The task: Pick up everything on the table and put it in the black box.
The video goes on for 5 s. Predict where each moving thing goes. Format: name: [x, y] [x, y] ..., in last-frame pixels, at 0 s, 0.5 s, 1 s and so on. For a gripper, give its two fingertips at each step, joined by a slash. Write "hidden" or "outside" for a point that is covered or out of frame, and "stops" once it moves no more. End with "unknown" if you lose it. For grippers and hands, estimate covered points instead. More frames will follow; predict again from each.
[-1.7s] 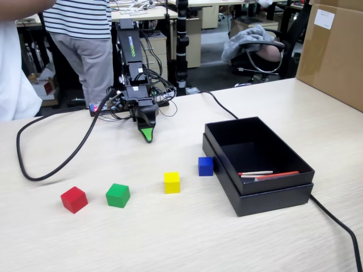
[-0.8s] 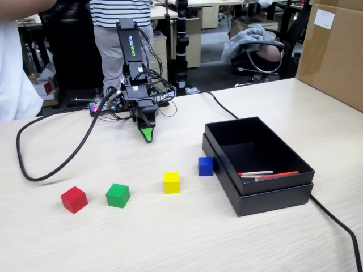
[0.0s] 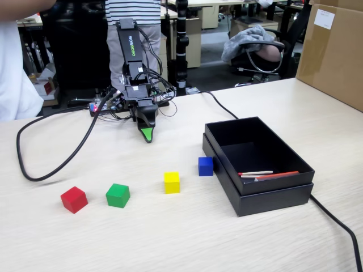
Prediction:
red cube: [74, 200] [74, 200] [74, 200] [74, 200] [74, 200] [74, 200] [74, 202] [119, 172] [175, 134] [219, 122] [235, 142]
black robot gripper: [149, 142]/[150, 128] [146, 139]/[147, 129] [143, 137]/[144, 131] [125, 145]/[120, 144] [97, 161]/[81, 164] [80, 177]/[59, 185] [79, 192]/[62, 207] [121, 167]/[114, 179] [172, 131]/[179, 140] [214, 119]/[228, 126] [229, 128]/[243, 131]

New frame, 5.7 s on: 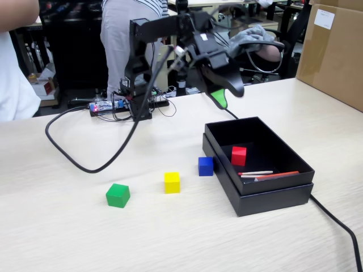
green cube: [118, 196] [118, 196] [118, 196] [118, 196] [118, 196] [118, 195] [120, 170] [182, 133] [238, 118] [257, 135] [252, 151]
black robot gripper: [225, 108]/[240, 95] [153, 115]/[151, 104] [143, 125]/[139, 115] [134, 154]/[126, 154] [125, 182]/[114, 193] [121, 189]/[114, 203] [121, 168]/[117, 181] [179, 131]/[187, 139] [232, 116]/[250, 120] [250, 131]/[269, 136] [236, 139]/[255, 138]

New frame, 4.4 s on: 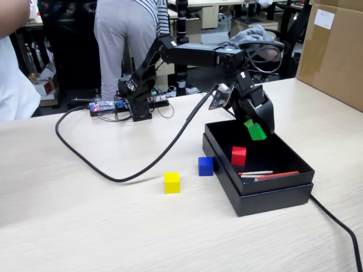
green cube: [258, 131] [252, 151] stops
yellow cube: [172, 182] [172, 182] [172, 182] [172, 182] [172, 182] [172, 182] [175, 160] [178, 138] [193, 126] [226, 129] [246, 134]
black robot gripper: [252, 128]/[271, 133] [243, 144]/[263, 145] [210, 117]/[225, 109] [161, 122]/[165, 120] [162, 133]/[163, 129] [171, 170]/[172, 175] [174, 152]/[176, 159] [177, 135]/[181, 144] [191, 125]/[198, 134] [222, 127]/[234, 135] [240, 131]/[257, 138]

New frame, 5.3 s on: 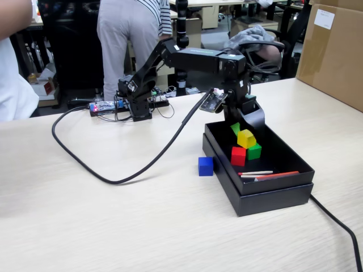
blue cube: [205, 167] [205, 167] [205, 167] [205, 167] [204, 164] [204, 153] [220, 145] [233, 141] [236, 146] stops
black robot gripper: [239, 136]/[260, 142] [195, 118]/[205, 117] [191, 139]/[194, 145] [203, 164]/[202, 176] [203, 162]/[201, 175] [202, 151]/[200, 164] [214, 145]/[219, 155] [225, 141]/[238, 149] [217, 137]/[234, 143] [169, 116]/[172, 108] [151, 134]/[154, 125]

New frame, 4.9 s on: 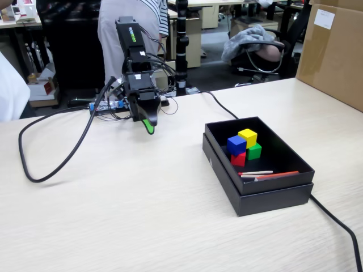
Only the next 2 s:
black robot gripper: [151, 134]/[154, 125] [151, 137]/[153, 126] [151, 140]/[152, 127] stops

